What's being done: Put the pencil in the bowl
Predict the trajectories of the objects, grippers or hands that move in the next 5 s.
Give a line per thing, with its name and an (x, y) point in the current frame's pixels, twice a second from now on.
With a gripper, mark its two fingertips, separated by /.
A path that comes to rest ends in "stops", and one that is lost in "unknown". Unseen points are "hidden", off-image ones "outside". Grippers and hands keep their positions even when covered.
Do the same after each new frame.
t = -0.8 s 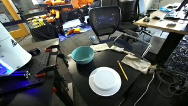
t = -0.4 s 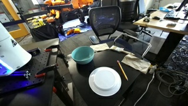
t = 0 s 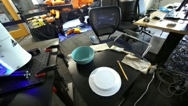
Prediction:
gripper: outside outside outside (134, 3)/(112, 7) (137, 12)/(115, 14) (136, 14)/(115, 17) (136, 30)/(116, 32) (134, 45)/(117, 46) (131, 52)/(116, 53) (127, 57)/(112, 57) (125, 60)/(111, 59)

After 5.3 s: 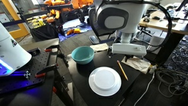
yellow pencil: (123, 70) (123, 70) (123, 70) (124, 71) (125, 68) (126, 58) (114, 50) (100, 46) (91, 45) (85, 47) (81, 49)
crumpled beige paper towel: (136, 63) (136, 63) (136, 63) (138, 64) (140, 65) (138, 64) stops
gripper: (125, 61)/(111, 60) (126, 64)/(113, 62) (125, 67)/(114, 65) (124, 67)/(120, 66) (126, 64)/(124, 64) (129, 55)/(127, 55) (115, 47)/(113, 47) (100, 45)/(99, 45) (91, 45)/(90, 44) (86, 47)/(84, 47) (82, 48)/(81, 48)

